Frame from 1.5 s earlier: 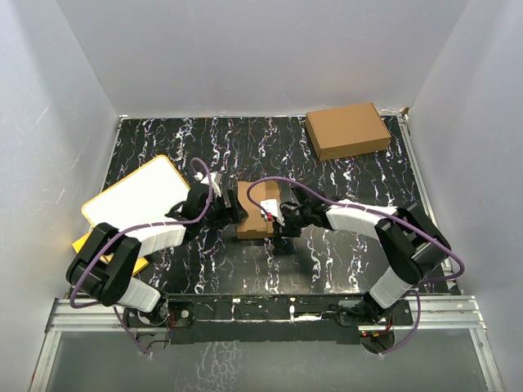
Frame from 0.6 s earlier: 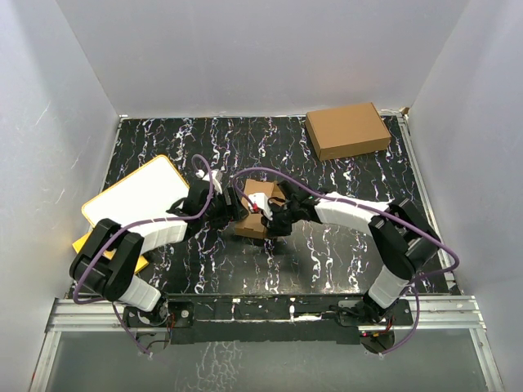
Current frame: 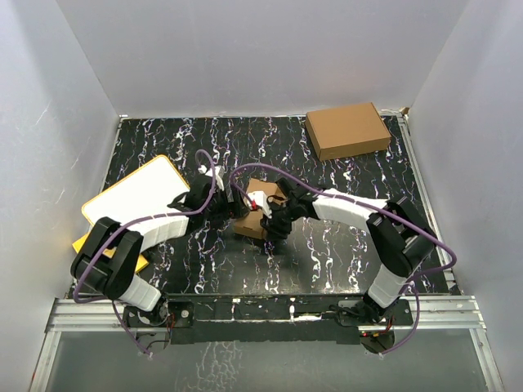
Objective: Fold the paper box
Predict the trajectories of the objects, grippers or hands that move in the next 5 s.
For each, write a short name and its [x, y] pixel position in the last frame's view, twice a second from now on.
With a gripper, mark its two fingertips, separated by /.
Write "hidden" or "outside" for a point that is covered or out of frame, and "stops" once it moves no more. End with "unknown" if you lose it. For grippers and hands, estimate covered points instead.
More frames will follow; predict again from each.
robot's left gripper: [227, 213]/[249, 210] [222, 199]/[240, 198] [228, 235]/[232, 234] [233, 231]/[238, 230] [228, 213]/[236, 212] [243, 187]/[252, 188] [234, 172]/[246, 174] [248, 218]/[256, 229] [268, 245]/[274, 261] [272, 238]/[279, 249] [274, 241]/[279, 249]
robot's right gripper: [267, 239]/[267, 232] [279, 219]/[280, 212] [275, 165]/[276, 164] [273, 179]/[274, 178] [290, 195]/[291, 193] [295, 226]/[295, 224] [296, 238]/[295, 231] [293, 240]/[282, 215] [293, 241]/[284, 217] [291, 238]/[284, 215] [290, 237]/[284, 215]

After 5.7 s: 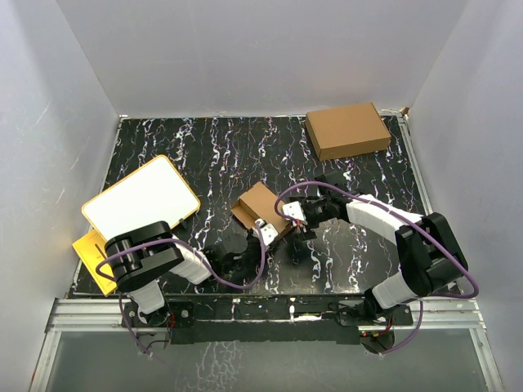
robot's right gripper: [290, 237]/[283, 215] [288, 237]/[283, 215] [286, 210]/[292, 196] [286, 210]/[293, 205] stops

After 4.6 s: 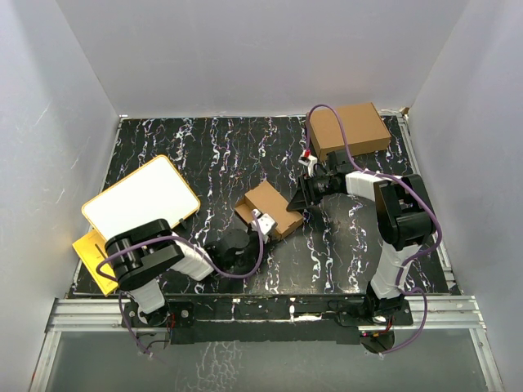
robot's left gripper: [278, 239]/[279, 240] [281, 235]/[282, 236] [272, 226]/[285, 236] [237, 213]/[260, 211] [235, 222]/[252, 208] [238, 213]/[251, 197] [243, 208]/[251, 198] [247, 204]/[252, 197] [239, 219]/[253, 203] [263, 236]/[276, 220] [275, 236]/[282, 227]

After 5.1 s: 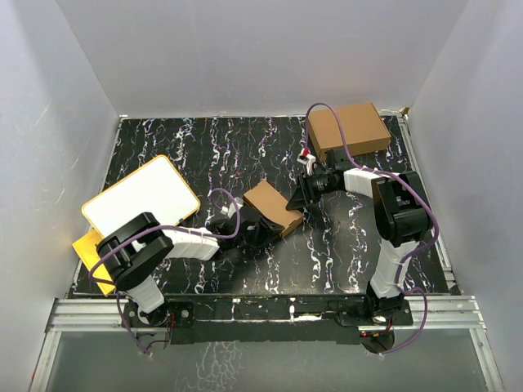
robot's left gripper: [279, 233]/[283, 228] [276, 237]/[284, 226] [238, 212]/[249, 200] [237, 208]/[246, 198] [242, 205]/[249, 199] [246, 198]/[247, 197] [243, 206]/[251, 198] [266, 230]/[274, 222] [275, 232]/[280, 226] [279, 232]/[283, 227] [282, 236]/[286, 229]

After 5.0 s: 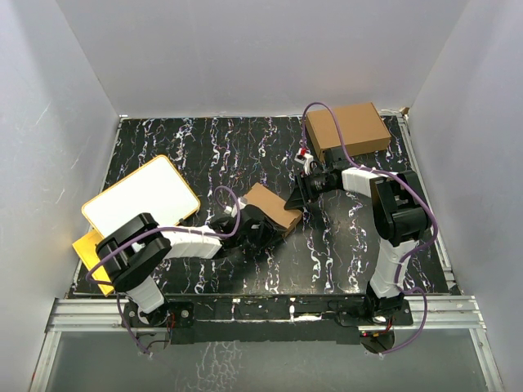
small brown cardboard box: [272, 211] [273, 212] [272, 212] [272, 211] [277, 210] [278, 210] [277, 209] [275, 207] [249, 197] [235, 197] [239, 209]
robot's left gripper: [282, 235]/[286, 229] [284, 233]/[286, 230] [282, 235]/[288, 228] [257, 232]/[274, 222] [246, 226]/[261, 215] [253, 215]/[267, 203] [259, 208]/[265, 200] [253, 201]/[261, 194] [227, 167]/[243, 165] [237, 174]/[249, 184] [247, 181]/[261, 203]
robot's right gripper: [285, 207]/[290, 205] [285, 207]/[290, 205] [285, 207]/[290, 204] [288, 207]/[291, 207] [293, 206]/[295, 207] [294, 206]/[296, 207] [295, 206]/[296, 207] [300, 205]/[303, 206] [313, 197]/[317, 198] stops

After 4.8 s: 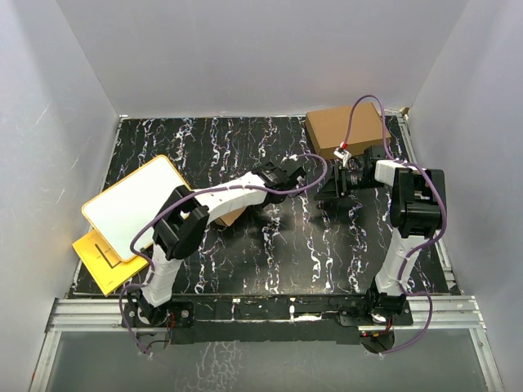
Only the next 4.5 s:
small brown cardboard box: [237, 207] [242, 214] [244, 214] [245, 212] [247, 212] [253, 213] stops
robot's left gripper: [245, 183]/[254, 194] [258, 194]/[274, 217] [230, 183]/[253, 190] [215, 208]/[235, 206] [223, 219]/[235, 217] [232, 221]/[242, 219] [238, 221]/[248, 219] [234, 225]/[249, 222] [220, 193]/[241, 192] [209, 139]/[233, 141]
robot's right gripper: [314, 197]/[319, 197] [315, 197]/[319, 197] [309, 203]/[310, 201] [265, 235]/[266, 232] [250, 244]/[251, 243] [249, 244]/[250, 243] [257, 242]/[258, 241] [267, 228]/[267, 227] [295, 203]/[297, 196] [331, 120]/[354, 101]

